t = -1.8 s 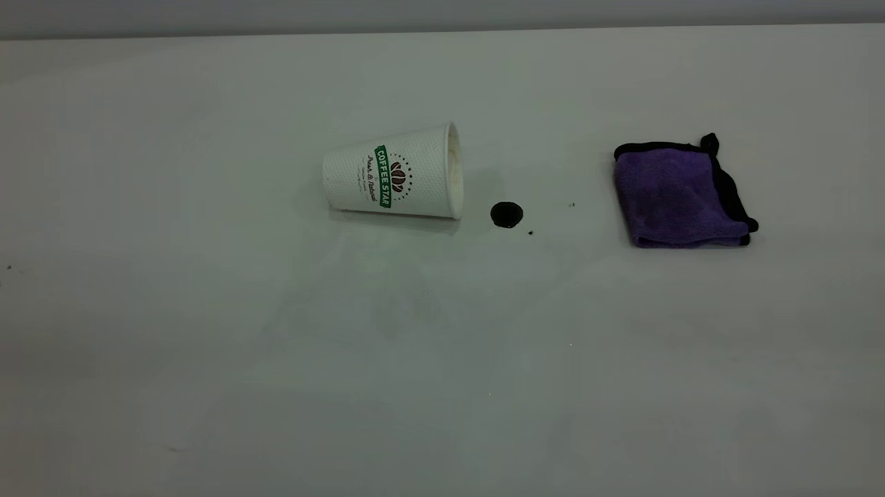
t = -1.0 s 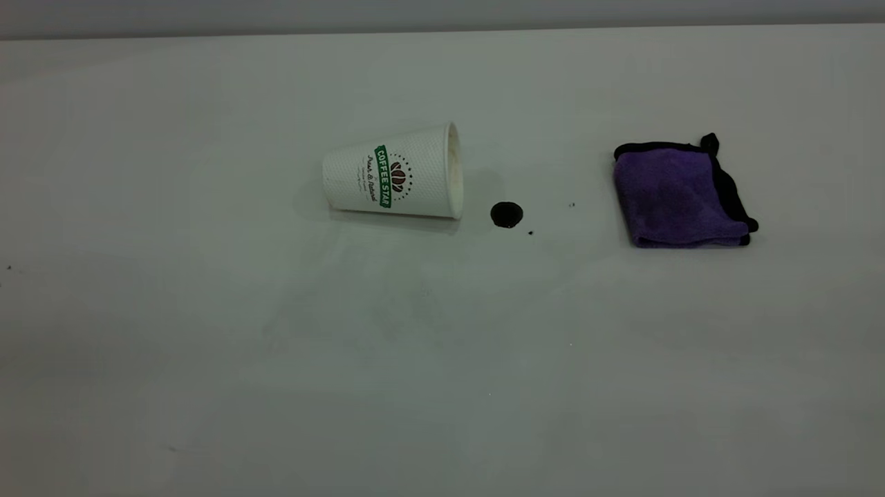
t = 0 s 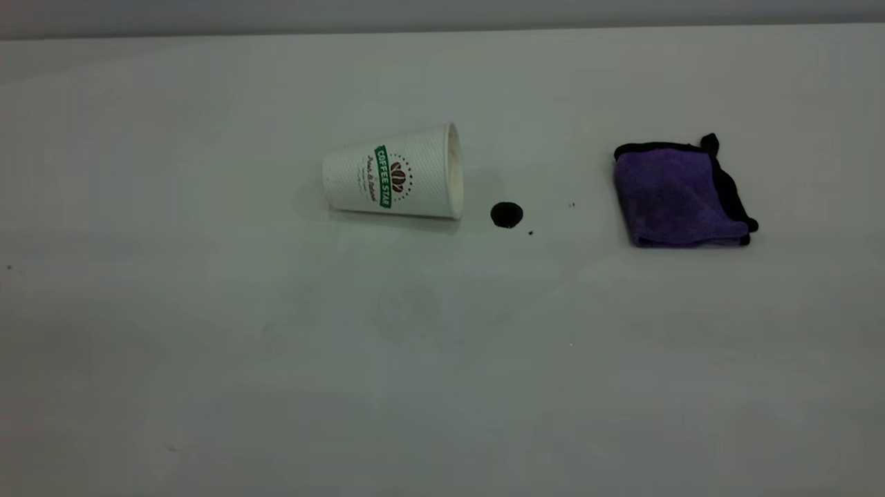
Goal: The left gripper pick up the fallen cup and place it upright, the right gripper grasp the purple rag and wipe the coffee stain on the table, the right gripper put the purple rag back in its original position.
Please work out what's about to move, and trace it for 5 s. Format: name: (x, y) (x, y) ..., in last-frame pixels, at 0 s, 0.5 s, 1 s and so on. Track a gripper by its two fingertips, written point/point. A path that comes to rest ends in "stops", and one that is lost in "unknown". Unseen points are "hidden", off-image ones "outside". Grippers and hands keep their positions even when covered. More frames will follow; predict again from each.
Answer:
white paper coffee cup: (396, 174) (396, 174) (396, 174) (396, 174) (396, 174) (396, 174) (394, 175) (392, 177) (386, 170) (358, 110) (337, 69)
robot's left gripper: outside outside outside (307, 10)/(376, 34) (439, 65)/(502, 86) (420, 95)/(480, 115) (412, 117)/(468, 137) (398, 124)/(450, 146) (393, 131)/(414, 141) (368, 35)/(369, 35) (298, 15)/(299, 15)

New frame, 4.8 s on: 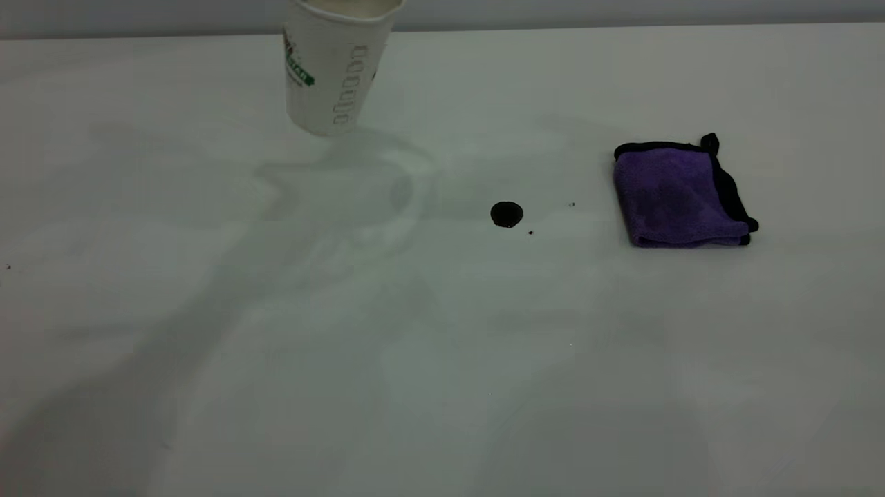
white paper coffee cup: (336, 58) (340, 85) (343, 112) (347, 140) stops
robot's left gripper: outside (305, 54)/(306, 54) (327, 94)/(327, 94) (321, 102)/(329, 105) (289, 28)/(330, 40) outside outside outside outside outside outside

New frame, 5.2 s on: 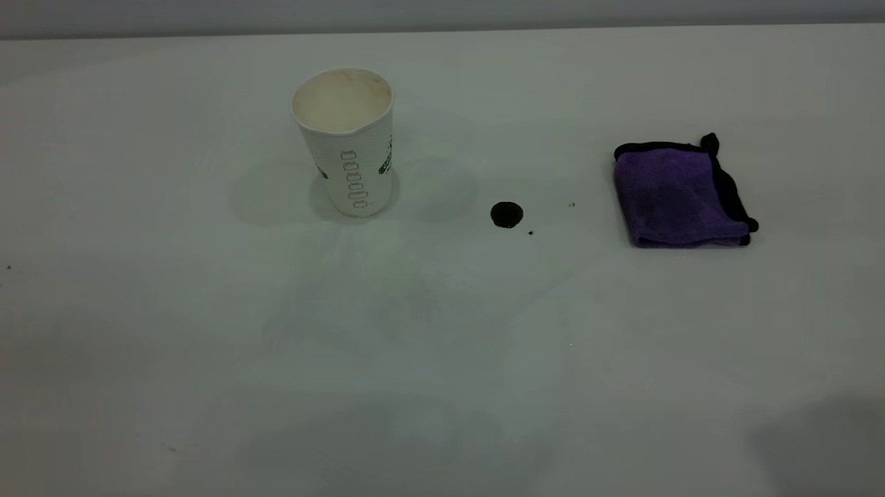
purple rag with black trim: (682, 195) (682, 195) (682, 195) (682, 195) (627, 202) (569, 209) (509, 229) (429, 311) (514, 249) (624, 207) (688, 194)
robot's right gripper: outside (750, 62)/(810, 48) (674, 176)/(727, 164) (652, 187)/(698, 171) (659, 194)/(694, 183) (617, 192)/(621, 191) (504, 209)/(508, 207) (421, 292)/(424, 289) (508, 238)/(512, 236) (673, 188)/(677, 187) (663, 192)/(673, 190)

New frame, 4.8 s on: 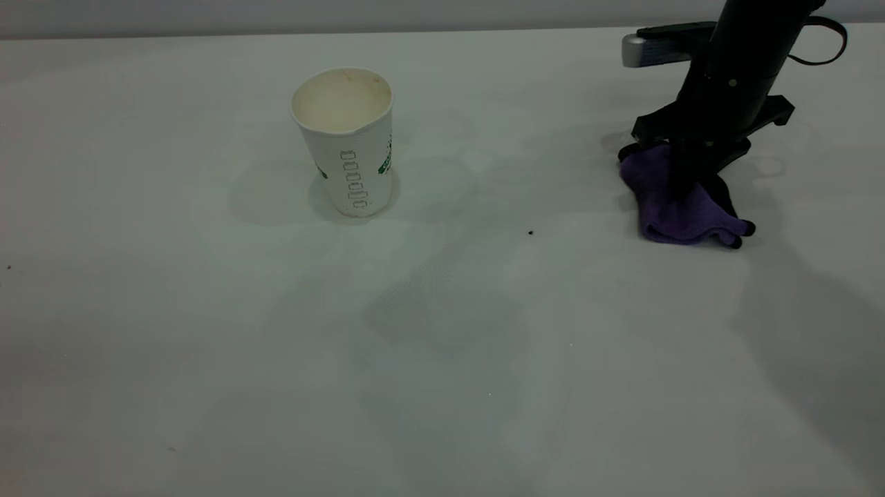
purple rag with black trim: (684, 195) (696, 194) (707, 193) stops
robot's right gripper: (679, 190)/(685, 189) (639, 198)/(677, 189) (682, 188)/(730, 171) (688, 72)/(744, 56) outside outside outside outside outside outside outside

